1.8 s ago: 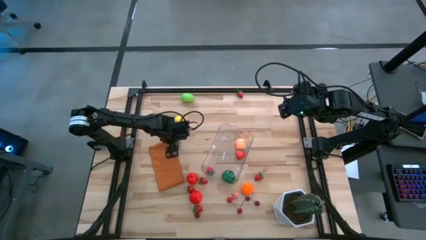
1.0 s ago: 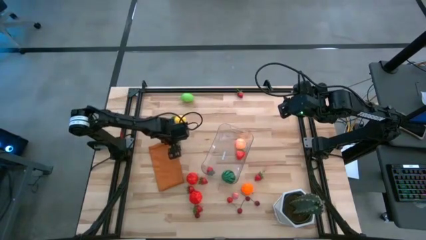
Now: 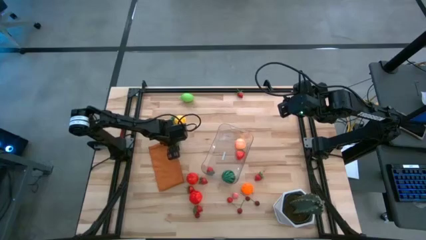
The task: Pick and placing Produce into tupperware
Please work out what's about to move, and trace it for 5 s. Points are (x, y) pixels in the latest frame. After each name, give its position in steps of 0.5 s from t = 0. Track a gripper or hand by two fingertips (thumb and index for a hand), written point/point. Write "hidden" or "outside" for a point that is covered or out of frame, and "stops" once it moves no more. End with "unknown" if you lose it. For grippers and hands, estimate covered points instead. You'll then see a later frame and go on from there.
red strawberry: (174, 122) (174, 122) hidden (224, 140) stops
robot's left gripper: (175, 139)/(177, 147) (177, 140)/(178, 145) (199, 126)/(200, 131) (223, 132)/(221, 140) (194, 114)/(196, 125) (181, 107)/(185, 117) (167, 107)/(173, 115) (167, 110)/(173, 118) (166, 108)/(172, 116) (165, 105)/(171, 114) (166, 102)/(171, 112)
robot's right gripper: (284, 96)/(297, 90) (284, 96)/(297, 90) (283, 95)/(296, 90) (283, 97)/(295, 91) (282, 99)/(294, 92) (264, 95)/(275, 92) (245, 101)/(255, 98) (236, 97)/(246, 94) (236, 97)/(245, 95) (238, 96)/(245, 94) (237, 94)/(242, 93)

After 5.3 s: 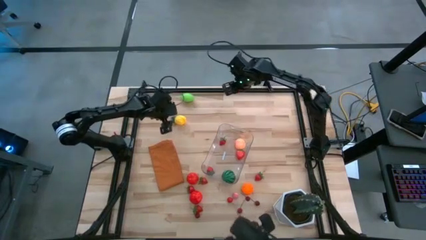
red strawberry: hidden (242, 104) (275, 123) (292, 119) hidden hidden hidden hidden hidden hidden hidden
robot's left gripper: (171, 111)/(173, 121) (178, 115)/(178, 124) stops
robot's right gripper: (233, 91)/(238, 89) (238, 94)/(245, 91) (252, 107)/(259, 103) (280, 122)/(289, 121) (287, 116)/(296, 117) (290, 116)/(298, 118) (291, 115)/(299, 116) (292, 116)/(297, 117) (285, 111)/(288, 112) (274, 103)/(282, 106) (276, 100)/(280, 108)

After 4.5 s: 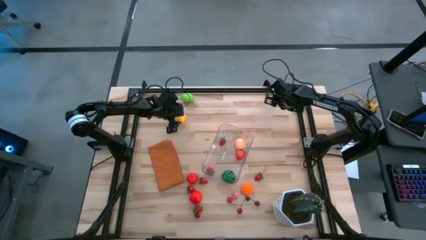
cactus in white pot: (297, 208) (297, 207) (298, 206) (298, 205) (299, 205) (302, 202) (306, 201) (306, 200) (306, 200) (306, 199) (308, 196)
robot's right gripper: (274, 103)/(282, 106) (276, 100)/(280, 108) (280, 95)/(281, 103) (272, 99)/(280, 100) (265, 100)/(273, 96) (269, 99)/(277, 97) (276, 98)/(284, 96) (280, 89)/(286, 89) (285, 101)/(287, 102) (273, 93)/(275, 95) (292, 105)/(293, 108)

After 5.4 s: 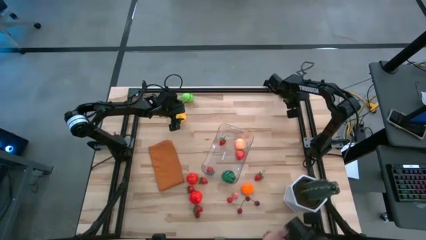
red strawberry: hidden hidden (282, 95) (278, 94) (271, 95) (271, 98) (270, 98) (259, 105) stops
cactus in white pot: (309, 193) (308, 189) (307, 185) (304, 181) stops
hand on the right: (268, 233)/(286, 228) (267, 229)/(285, 226) (267, 226)/(285, 223) (264, 229)/(283, 222) (262, 236)/(277, 225) (267, 238)/(277, 230) (270, 239)/(275, 235) outside outside outside outside
robot's right gripper: (294, 102)/(294, 104) (292, 98)/(293, 100) (291, 96)/(291, 98) (284, 95)/(284, 97) (273, 90)/(274, 92) (278, 97)/(279, 99) (271, 96)/(273, 98) (262, 98)/(263, 100) (267, 85)/(269, 87) (259, 80)/(261, 82) (257, 97)/(259, 98)

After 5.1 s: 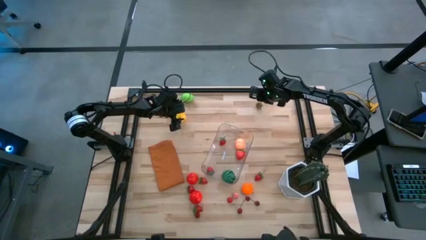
red strawberry: (259, 105) (259, 105) (259, 105) (259, 105) (259, 105) (259, 105) (259, 105) (259, 104) hidden hidden (217, 151)
robot's right gripper: (258, 99)/(261, 100) (254, 100)/(263, 101) (255, 105)/(264, 106) (255, 105)/(265, 106) (252, 102)/(260, 102) (254, 105)/(261, 105) (257, 106)/(261, 106) (248, 103)/(253, 102) (243, 124)/(246, 120) (234, 150)/(236, 146) (234, 144)/(240, 133)

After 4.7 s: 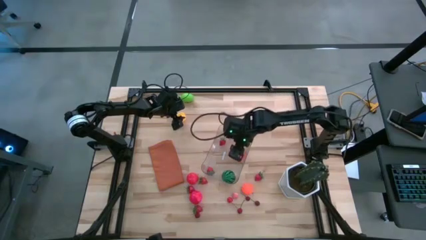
yellow lemon: (180, 117) (181, 117) (181, 118) (181, 118) (180, 119) (181, 119) (191, 119) (211, 131) (224, 149) (228, 155) (232, 162)
robot's left gripper: (181, 108)/(184, 117) (183, 104)/(186, 113) (178, 110)/(178, 120) (180, 112)/(181, 122) (180, 115)/(182, 124) (179, 116)/(180, 124) (189, 113)/(189, 120) (213, 129)/(213, 137) (221, 144)/(225, 153) (197, 122)/(204, 134) (187, 87)/(187, 100)
robot's right gripper: (233, 153)/(236, 146) (239, 128)/(248, 118) (262, 117)/(273, 109) (262, 119)/(274, 111) (263, 124)/(275, 116) (263, 124)/(275, 116) (266, 114)/(279, 109) (278, 117)/(289, 110) (284, 122)/(294, 114) (285, 118)/(295, 111) (284, 117)/(295, 113)

